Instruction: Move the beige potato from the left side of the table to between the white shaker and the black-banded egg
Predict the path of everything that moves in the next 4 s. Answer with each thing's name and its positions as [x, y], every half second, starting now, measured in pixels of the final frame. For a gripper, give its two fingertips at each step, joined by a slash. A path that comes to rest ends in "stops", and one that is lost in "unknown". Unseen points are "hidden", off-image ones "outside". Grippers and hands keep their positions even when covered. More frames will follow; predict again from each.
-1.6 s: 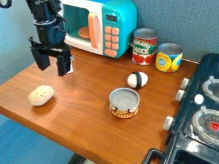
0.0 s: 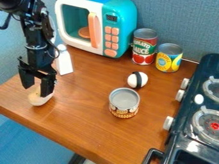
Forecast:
beige potato: [41, 96] [41, 96] [48, 87] [69, 71] [97, 69] [95, 79] [96, 79] [93, 78] [92, 77]
black robot gripper: [29, 87]/[46, 96] [32, 93]/[49, 101] [41, 88]/[56, 95] [62, 72]/[76, 79] [90, 71]/[104, 76] [88, 80]/[102, 86] [88, 79]/[105, 86] [84, 63]/[102, 70] [81, 54]/[101, 60]

